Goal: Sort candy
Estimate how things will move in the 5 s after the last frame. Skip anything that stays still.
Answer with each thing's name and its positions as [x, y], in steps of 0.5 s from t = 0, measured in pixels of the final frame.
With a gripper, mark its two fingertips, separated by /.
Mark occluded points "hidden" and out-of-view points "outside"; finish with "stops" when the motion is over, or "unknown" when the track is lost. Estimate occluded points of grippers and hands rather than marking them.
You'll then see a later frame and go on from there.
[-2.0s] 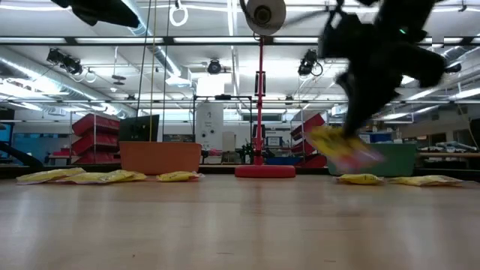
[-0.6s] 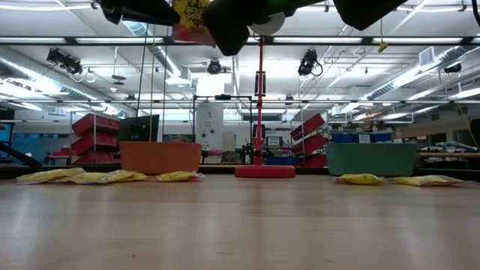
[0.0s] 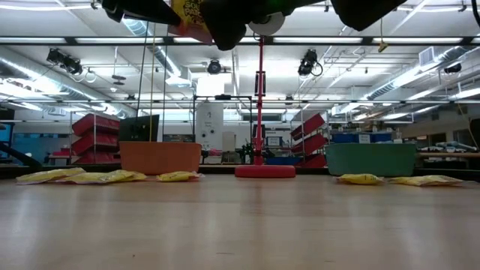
yellow candy bag: [192, 15] [188, 11] [172, 25] [174, 68] [168, 110] [158, 135] [157, 142] hidden hidden hidden hidden
robot's left gripper: [178, 22]/[178, 22] [174, 9]/[174, 9] [161, 28]/[161, 28] [163, 67]/[163, 67] [158, 108]/[158, 108] [147, 135]/[147, 135] [145, 141]/[145, 141] [144, 140]/[147, 140] [163, 69]/[165, 67] outside outside
robot's right gripper: [208, 12]/[208, 12] [242, 25]/[246, 21] [269, 13]/[273, 10] [285, 2]/outside [286, 7]/[290, 4] [286, 8]/[291, 6] [285, 10]/[290, 8] [285, 12]/[289, 10] [270, 11]/[273, 10] [229, 25]/[230, 26] [297, 136]/[297, 136]

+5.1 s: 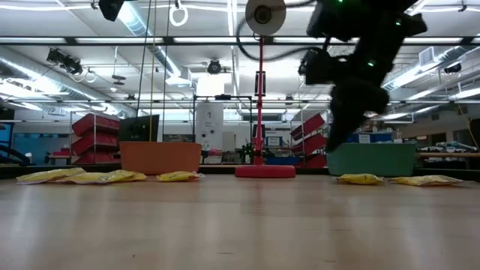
yellow candy bag: [360, 179] [360, 179] [360, 179] [361, 179] [357, 174] [316, 139] [237, 23] hidden hidden hidden hidden
robot's left gripper: outside [151, 9]/[150, 3] [150, 9]/[150, 4] [150, 9]/[150, 4] [150, 9]/[150, 4] [157, 19]/[154, 14] outside outside outside outside outside
robot's right gripper: [325, 151]/[325, 150] [377, 162]/[373, 160] [357, 165]/[353, 160] [361, 184]/[357, 178] [358, 185]/[358, 184] [310, 141]/[310, 141] outside outside outside stops

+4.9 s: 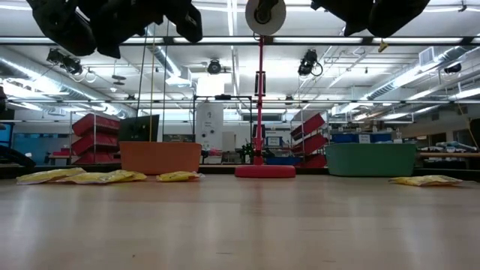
yellow candy bag: hidden hidden hidden hidden [191, 0] [178, 57] [166, 113] hidden hidden hidden hidden
robot's left gripper: outside outside outside outside outside [167, 81]/[167, 81] [161, 126]/[161, 126] [154, 135]/[156, 135] [147, 137]/[153, 135] [160, 88]/[164, 83] [163, 26]/[163, 16]
robot's right gripper: outside outside outside outside outside outside outside outside outside/[225, 0] [263, 86]/[265, 89] [352, 142]/[356, 143]

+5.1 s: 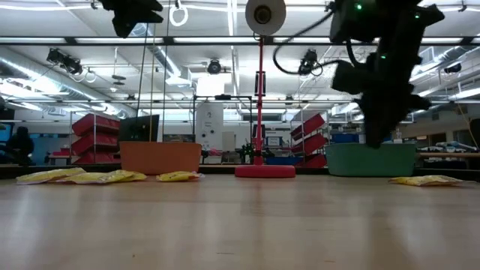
yellow candy bag: [427, 181] [427, 181] [426, 180] [397, 168] [344, 125] [251, 3] hidden hidden hidden hidden hidden
robot's left gripper: [163, 22]/[162, 12] [163, 8]/outside [163, 22]/[162, 11] [166, 21]/[165, 11] [170, 9]/outside outside outside outside outside outside outside
robot's right gripper: [368, 146]/[371, 146] [416, 165]/[421, 163] [412, 185]/[419, 180] [415, 185]/[415, 184] [335, 127]/[335, 127] outside outside outside outside outside outside

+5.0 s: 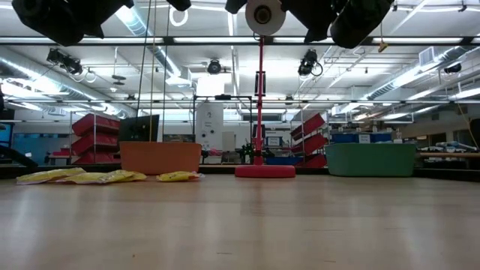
yellow candy bag: hidden hidden [181, 7] [167, 66] [171, 108] [170, 132] [167, 140] hidden hidden hidden hidden
robot's left gripper: outside outside outside [167, 58]/[167, 58] [175, 106]/[176, 106] [169, 132]/[170, 132] [166, 138]/[169, 136] [165, 136]/[169, 132] [176, 77]/[179, 72] [162, 14]/[162, 7] [164, 16]/[163, 7]
robot's right gripper: outside outside outside [229, 12]/[229, 12] [229, 15]/[229, 15] [229, 15]/[229, 15] [229, 15]/[229, 15] [229, 14]/[229, 14] [226, 65]/[226, 65] [220, 60]/[220, 60] [214, 65]/[214, 65]

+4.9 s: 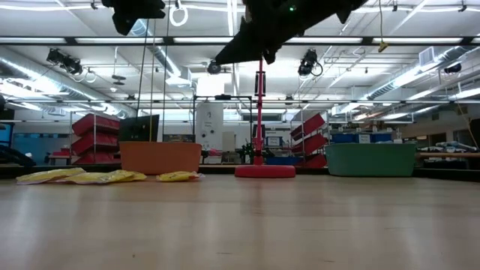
yellow candy bag: [179, 176] [179, 176] [179, 176] [179, 176] [179, 176] [177, 176] [171, 174] [164, 167] [149, 147] [140, 130] [138, 125]
robot's left gripper: [165, 18]/[165, 10] outside outside outside outside [131, 0]/outside [132, 2]/outside [132, 4]/outside [129, 38]/[127, 34] [113, 84]/[107, 83] [115, 101]/[109, 100]
robot's right gripper: [217, 60]/[217, 60] [205, 91]/[205, 91] [189, 121]/[189, 121] [178, 149]/[181, 146] [178, 166]/[183, 160] [179, 183]/[184, 176] [180, 183]/[182, 181] [175, 177]/[175, 177] [153, 128]/[153, 128] [152, 113]/[152, 113] [150, 106]/[150, 106]

